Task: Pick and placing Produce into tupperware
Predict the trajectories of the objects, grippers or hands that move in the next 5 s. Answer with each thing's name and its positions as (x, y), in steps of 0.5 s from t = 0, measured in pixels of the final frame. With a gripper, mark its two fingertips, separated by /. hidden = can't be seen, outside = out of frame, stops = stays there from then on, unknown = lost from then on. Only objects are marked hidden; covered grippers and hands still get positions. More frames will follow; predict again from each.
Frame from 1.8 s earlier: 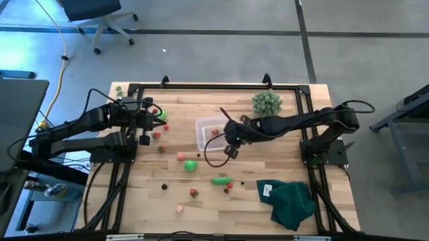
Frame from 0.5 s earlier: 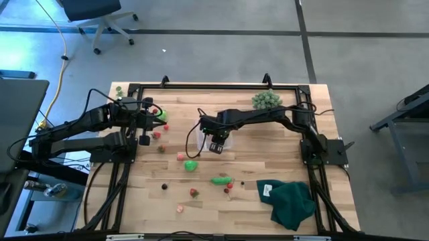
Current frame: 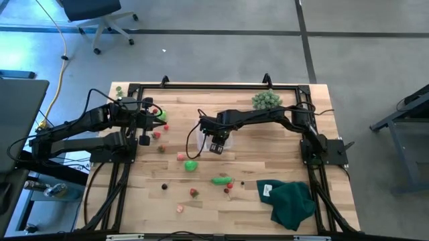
robot's right gripper: (217, 142)/(218, 139) (216, 143)/(218, 137) (215, 140)/(217, 133) (229, 151)/(233, 144) (223, 176)/(224, 168) (221, 180)/(221, 172) (220, 182)/(220, 174) (220, 185)/(220, 177) stops

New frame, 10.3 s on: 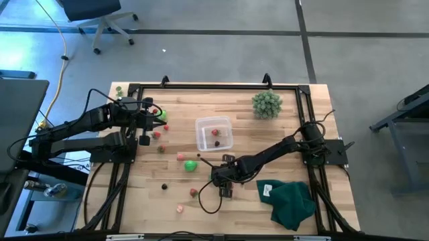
green toy cucumber: (220, 179) (220, 178) (220, 178) hidden hidden hidden hidden (217, 134) stops
robot's right gripper: (219, 182)/(220, 176) (219, 182)/(220, 176) (219, 182)/(220, 176) (219, 181)/(220, 176) (216, 172)/(217, 167) (212, 142)/(212, 137) (212, 134)/(213, 130) (216, 140)/(217, 136) (216, 140)/(217, 137) (215, 141)/(217, 135) (215, 139)/(216, 133)

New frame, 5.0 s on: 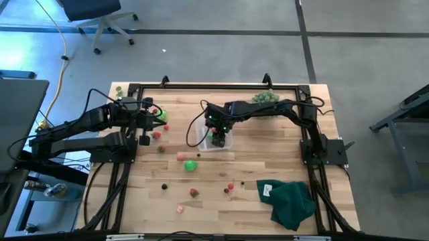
robot's right gripper: (215, 139)/(216, 133) (222, 140)/(224, 132) (242, 173)/(242, 164) (242, 184)/(241, 175) (242, 189)/(241, 181) (242, 188)/(242, 180) (242, 187)/(242, 180) (241, 187)/(240, 180) (242, 187)/(241, 180) stops

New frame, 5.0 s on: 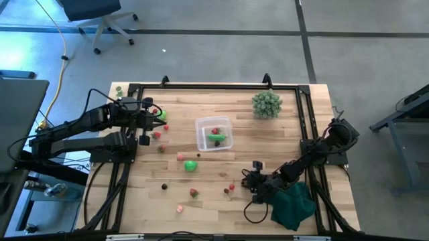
small dark blueberry: (243, 183) (243, 183) (243, 183) (240, 181) (231, 170) (216, 145) (211, 129) hidden hidden hidden hidden
robot's right gripper: (244, 186)/(244, 181) (244, 186)/(244, 182) (243, 185)/(243, 182) (241, 184)/(241, 182) (231, 174)/(231, 172) (215, 148)/(216, 145) (210, 131)/(211, 129) (209, 134)/(210, 131) (209, 134)/(210, 132) (209, 135)/(210, 131) (207, 138)/(208, 133)

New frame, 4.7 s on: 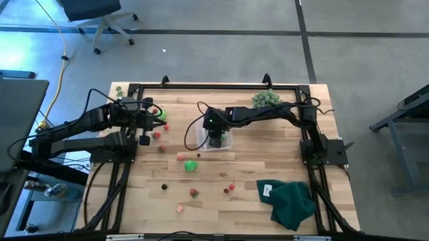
robot's right gripper: (209, 136)/(210, 131) (208, 142)/(208, 137) (220, 163)/(221, 158) (236, 176)/(236, 171) (234, 185)/(232, 176) (233, 191)/(230, 180) (231, 194)/(228, 183) stops

